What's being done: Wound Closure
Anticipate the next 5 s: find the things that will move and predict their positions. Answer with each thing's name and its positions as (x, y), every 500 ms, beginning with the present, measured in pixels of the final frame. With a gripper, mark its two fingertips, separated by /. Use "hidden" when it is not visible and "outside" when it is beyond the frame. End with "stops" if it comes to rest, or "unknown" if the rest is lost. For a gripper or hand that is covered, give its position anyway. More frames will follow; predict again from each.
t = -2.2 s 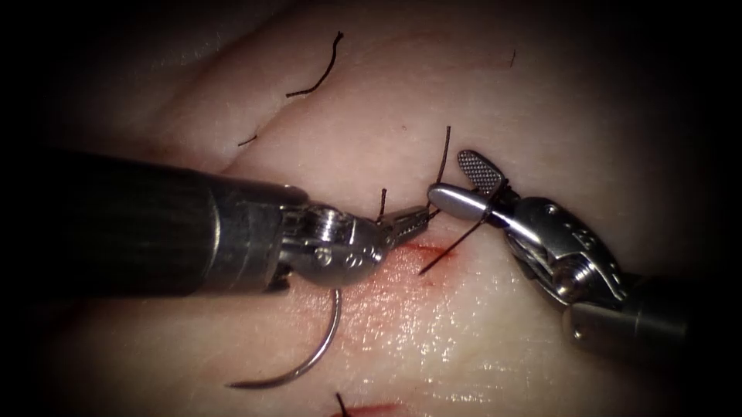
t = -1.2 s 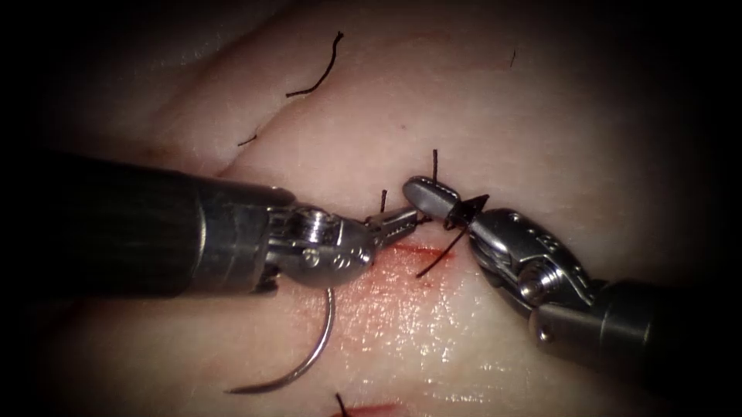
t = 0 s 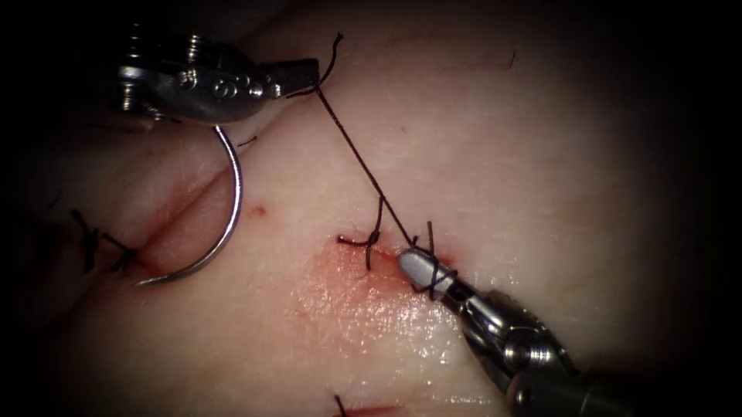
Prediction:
curved suture needle: (211, 218) (223, 138) (253, 88) (259, 61) (261, 43) (264, 40) (270, 36) (276, 30) (281, 72) (227, 253) (254, 284)
black suture thread: (378, 188) (384, 160) (399, 151) (402, 149) (403, 148) (401, 150) (400, 152) (401, 155) (424, 176) (417, 188) (428, 205)
left gripper: (317, 66)/(318, 81) (317, 12)/(318, 25) outside outside outside outside outside outside outside (345, 72)/(348, 87) (371, 123)/(373, 137)
right gripper: (407, 249)/(400, 258) (412, 246)/(403, 254) (432, 257)/(423, 265) (423, 273)/(415, 283) (416, 284)/(409, 295) (405, 290)/(398, 301) (400, 296)/(392, 307) (401, 301)/(393, 312) (436, 287)/(388, 347) (441, 257)/(437, 270) (424, 223)/(423, 237)

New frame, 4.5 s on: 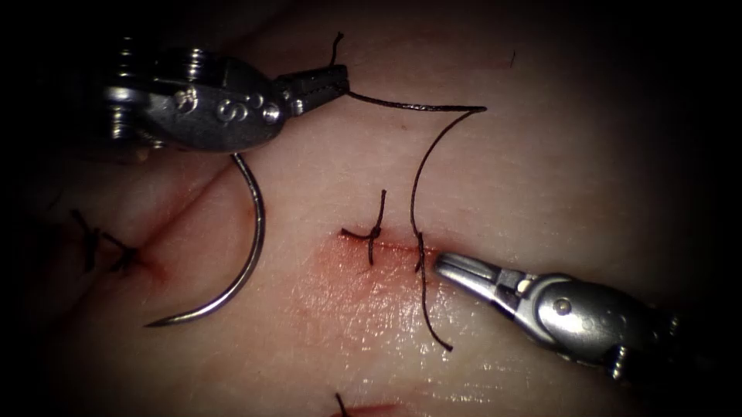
curved suture needle: (227, 253) (254, 284) (281, 315) (281, 328) (282, 342) (283, 350) hidden hidden hidden hidden hidden
black suture thread: (417, 188) (428, 205) (438, 222) (438, 240) (438, 258) (436, 272) (430, 281) (424, 291) stops
left gripper: (345, 72)/(348, 87) (371, 123)/(373, 137) (397, 174)/(398, 186) (397, 185)/(398, 198) (397, 196)/(399, 210) (398, 203)/(399, 217) outside outside outside outside outside
right gripper: (441, 257)/(437, 270) (424, 223)/(423, 237) (408, 189)/(409, 204) (405, 240)/(425, 268) (403, 290)/(440, 332) (403, 309)/(446, 353) (408, 279)/(436, 310) (413, 249)/(427, 266) (412, 222)/(420, 234) (408, 197)/(414, 208) (403, 174)/(417, 203)

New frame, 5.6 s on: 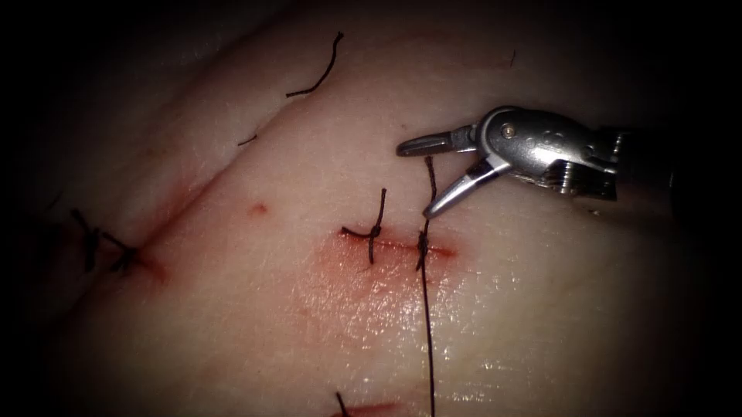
curved suture needle: hidden hidden hidden hidden (255, 334) (277, 341) (298, 348) (311, 354) (311, 357) (309, 359) (271, 338)
black suture thread: (427, 287) (459, 287) (448, 266) (437, 244) (427, 222) (440, 218) (453, 213) (461, 212) (461, 215) (461, 220) (450, 221)
left gripper: outside outside outside outside (381, 190)/(385, 200) (402, 196)/(405, 206) (422, 202)/(425, 211) (432, 212)/(436, 220) (429, 223)/(434, 232) (427, 224)/(432, 233) (385, 196)/(389, 206)
right gripper: (398, 149)/(427, 214) (492, 97)/(500, 171) (462, 137)/(467, 192) (433, 178)/(435, 212) (403, 218)/(402, 233) (409, 196)/(403, 211) (414, 175)/(404, 188) (425, 158)/(402, 176) (438, 153)/(399, 178) (425, 163)/(417, 171) (430, 163)/(421, 172)

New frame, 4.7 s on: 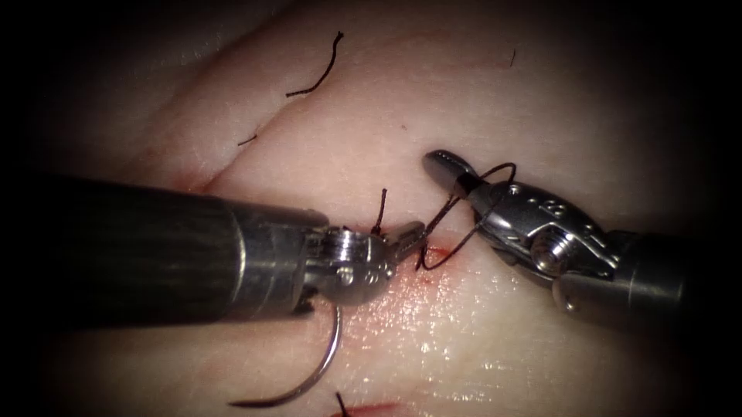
curved suture needle: (306, 363) (248, 322) (174, 241) (185, 160) (206, 92) (242, 59) (265, 54) (267, 58) (274, 77) (294, 113) (313, 150)
black suture thread: (461, 215) (443, 225) (378, 199) (375, 160) (380, 138) (392, 140) (395, 145) (399, 151) (413, 152) (421, 154) (429, 156)
left gripper: (421, 225)/(425, 234) (362, 176)/(365, 188) (290, 89)/(291, 104) outside outside outside outside outside outside outside outside
right gripper: (432, 152)/(423, 160) (429, 170)/(420, 180) (421, 215)/(412, 226) (428, 237)/(420, 248) (432, 255)/(425, 266) (425, 268)/(418, 278) (413, 281)/(405, 292) (417, 288)/(394, 319) (431, 268)/(385, 330) (422, 224)/(375, 282) (412, 180)/(366, 235)

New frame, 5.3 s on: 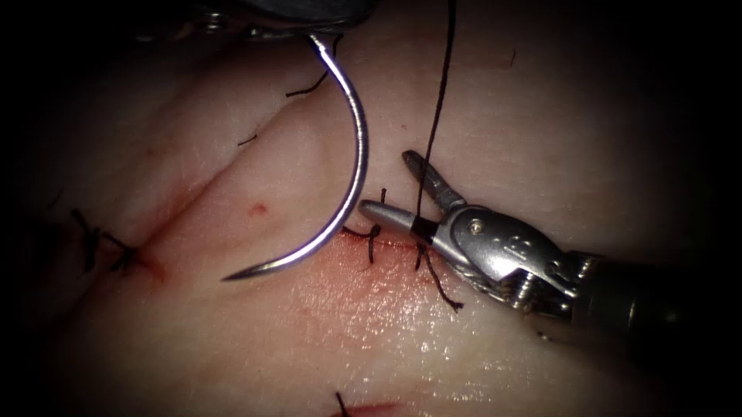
curved suture needle: (325, 171) (348, 202) (348, 211) (262, 171) (294, 124) (319, 97) (316, 118) (272, 131) (215, 134) (165, 177) (156, 188)
black suture thread: (434, 158) (438, 155) (461, 158) (489, 104) (501, 96) (515, 85) (495, 62) (401, 54) (339, 67) (309, 95) (305, 102)
left gripper: outside outside outside outside outside outside (339, 0)/(356, 86) (276, 7)/(303, 110) (211, 33)/(241, 134) (153, 26)/(187, 108) (235, 86)/(266, 179)
right gripper: (407, 153)/(361, 206) (392, 146)/(345, 199) (368, 183)/(359, 192) (470, 163)/(427, 220) (542, 178)/(503, 236) (606, 188)/(569, 247) (627, 190)/(590, 250) (619, 195)/(582, 255) (593, 203)/(557, 264) (577, 209)/(542, 271) (585, 211)/(550, 276)

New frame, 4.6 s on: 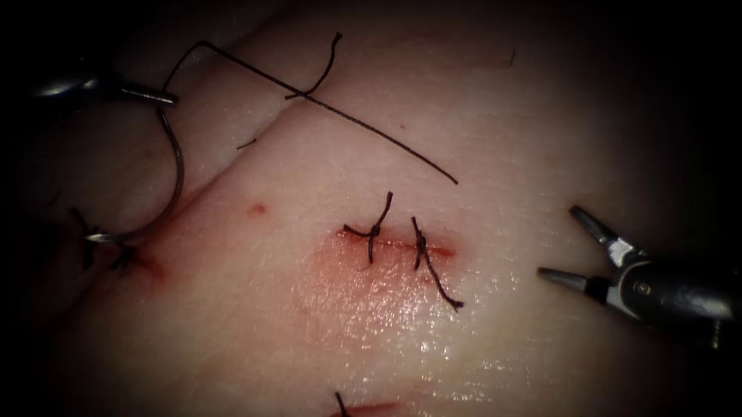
left gripper: (141, 23)/(176, 101) (258, 102)/(289, 199) (374, 181)/(402, 297) (441, 246)/(455, 338) (464, 268)/(472, 332) (454, 268)/(458, 307) (438, 266)/(438, 279) (437, 272)/(437, 285) (442, 280)/(442, 295) (438, 283)/(438, 297) (434, 286)/(434, 300)
right gripper: (574, 210)/(539, 272) (588, 211)/(553, 277) (602, 213)/(567, 282) (597, 216)/(560, 284) (586, 217)/(551, 285) (549, 222)/(524, 292) (506, 228)/(493, 301) (435, 224)/(425, 298) (401, 232)/(392, 300) (376, 244)/(371, 287) (352, 257)/(351, 274)

